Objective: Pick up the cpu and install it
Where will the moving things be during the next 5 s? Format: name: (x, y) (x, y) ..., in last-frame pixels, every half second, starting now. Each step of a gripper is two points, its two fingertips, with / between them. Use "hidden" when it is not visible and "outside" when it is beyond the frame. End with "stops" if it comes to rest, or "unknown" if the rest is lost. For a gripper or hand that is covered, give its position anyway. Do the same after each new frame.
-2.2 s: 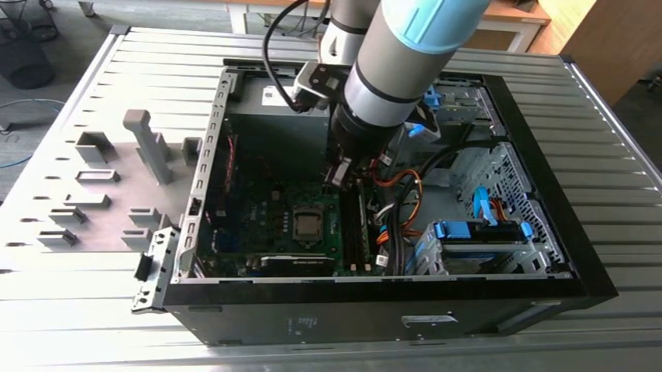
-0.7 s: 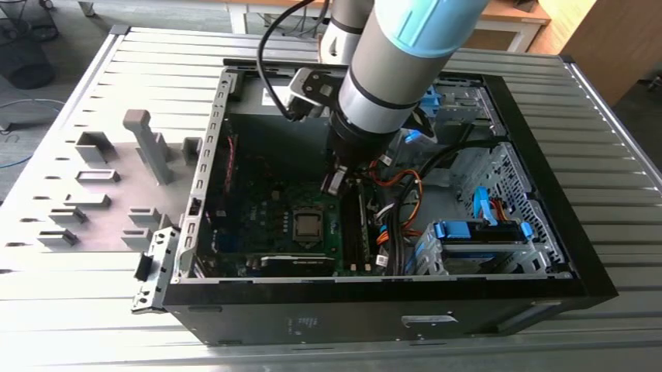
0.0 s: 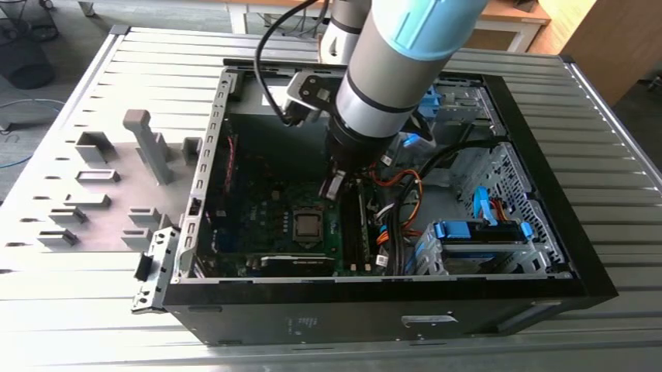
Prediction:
gripper: (332, 193)/(332, 193) (331, 197)/(331, 197) (328, 198)/(328, 198) (328, 198)/(328, 198) (328, 200)/(328, 201) (329, 203)/(329, 203) (331, 206)/(331, 206) (332, 210)/(331, 210) (332, 215)/(332, 216) (332, 221)/(332, 221) (332, 225)/(332, 225)

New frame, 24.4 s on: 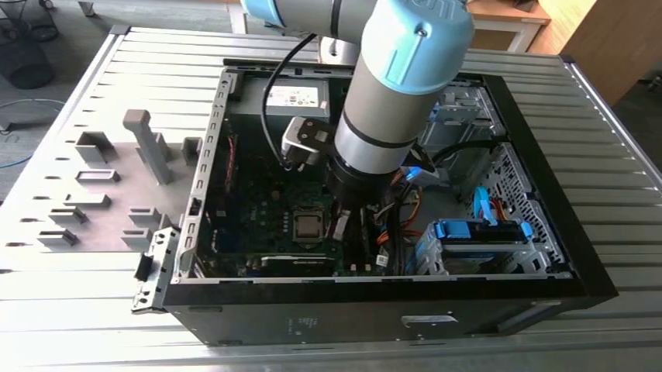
gripper: (339, 233)/(339, 234) (338, 231)/(338, 231) (335, 226)/(335, 226) stops

